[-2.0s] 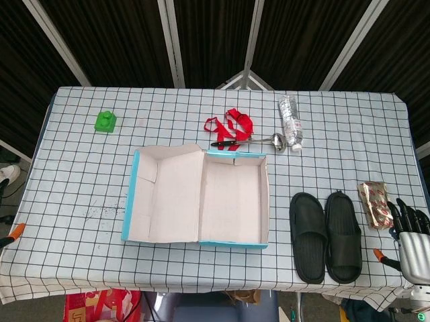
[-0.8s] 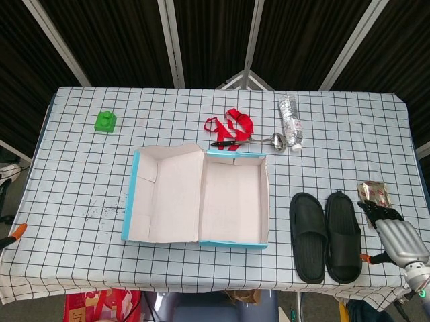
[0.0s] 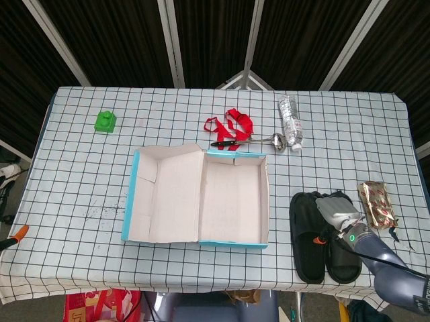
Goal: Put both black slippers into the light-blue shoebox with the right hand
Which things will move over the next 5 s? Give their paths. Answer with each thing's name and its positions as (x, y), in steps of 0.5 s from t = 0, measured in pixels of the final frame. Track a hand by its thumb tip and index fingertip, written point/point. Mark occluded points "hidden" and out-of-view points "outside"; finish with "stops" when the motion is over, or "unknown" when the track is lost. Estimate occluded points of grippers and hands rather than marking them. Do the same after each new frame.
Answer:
black slipper: (308, 237) (308, 237) (308, 237) (308, 237) (308, 237) (307, 237) (304, 236) (308, 231) (307, 227) (296, 202) (274, 168)
right robot hand: (314, 240)/(306, 195) (306, 235)/(299, 191) (308, 239)/(302, 196) (308, 240)/(302, 199) (308, 238)/(301, 200) (306, 235)/(300, 202) (305, 229)/(300, 203) (309, 224)/(304, 199) (309, 221)/(304, 195) (301, 201)/(298, 170) (284, 178)/(285, 140)

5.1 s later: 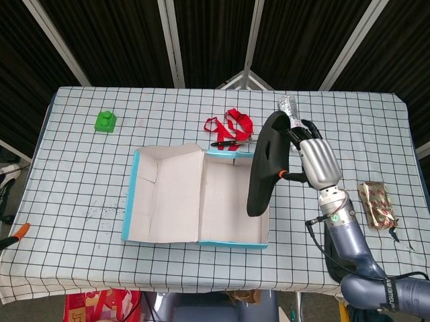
black slipper: (269, 161) (246, 173) (236, 182) (231, 192) (225, 199) (220, 203) (219, 208) (219, 214) (220, 219) stops
light-blue shoebox: (198, 197) (198, 197) (198, 197) (198, 198) (198, 200) (198, 203) (199, 207) (199, 212) (198, 217) stops
right robot hand: (280, 173)/(282, 134) (257, 184)/(258, 146) (245, 192)/(245, 156) (240, 200)/(238, 166) (234, 206)/(231, 172) (229, 208)/(225, 175) (228, 210)/(224, 179) (228, 214)/(223, 184) (228, 217)/(222, 188) (230, 220)/(223, 190) (231, 221)/(222, 188)

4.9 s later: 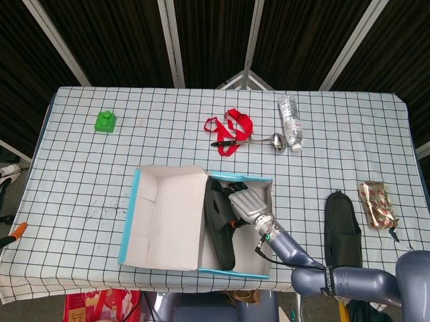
left robot hand: (26, 223)/(10, 178) (26, 224)/(11, 179) (26, 224)/(11, 179) (26, 224)/(11, 180) (24, 223)/(7, 178) (18, 220)/(0, 178) (22, 219)/(1, 175) (29, 222)/(12, 178) (27, 220)/(7, 176) stops
right robot hand: (230, 222)/(222, 189) (236, 217)/(224, 183) (242, 217)/(228, 182) (255, 219)/(241, 181) (279, 205)/(269, 163) (347, 225)/(338, 180) (371, 249)/(364, 205) (367, 262)/(362, 218) (361, 266)/(357, 224) (354, 272)/(349, 229) (343, 273)/(337, 232)

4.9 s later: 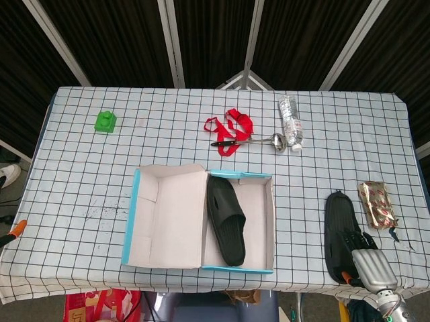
black slipper: (343, 238) (343, 239) (342, 239) (340, 243) (343, 237) (344, 209) (316, 197) (288, 205) (269, 215) (262, 219) (258, 217)
right robot hand: (343, 273)/(338, 231) (341, 275)/(335, 232) (340, 272)/(335, 230) (337, 271)/(332, 236) (344, 266)/(338, 230) (349, 240)/(344, 200) (322, 225)/(319, 182) (294, 225)/(294, 185) (276, 232)/(275, 194) (266, 235)/(266, 200) (260, 230)/(261, 198)

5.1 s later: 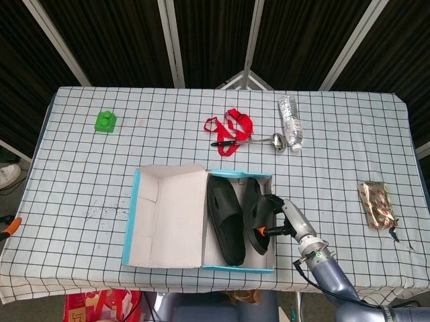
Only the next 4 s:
black slipper: (226, 219) (230, 219) (229, 220) (227, 223) (226, 223) (225, 221) (230, 223) (234, 223) (235, 223)
black slipper: (257, 216) (255, 223) (253, 224) (252, 224) (253, 224) (251, 221) (257, 222) (262, 223) (263, 223)
light-blue shoebox: (201, 218) (210, 218) (208, 221) (206, 227) (205, 228) (203, 227) (209, 229) (213, 228) (214, 227)
right robot hand: (259, 229)/(260, 198) (257, 241)/(261, 209) (255, 249)/(257, 215) (256, 251)/(256, 216) (257, 251)/(256, 213) (255, 249)/(253, 206) (262, 250)/(258, 207) (270, 248)/(265, 204) (311, 238)/(307, 202)

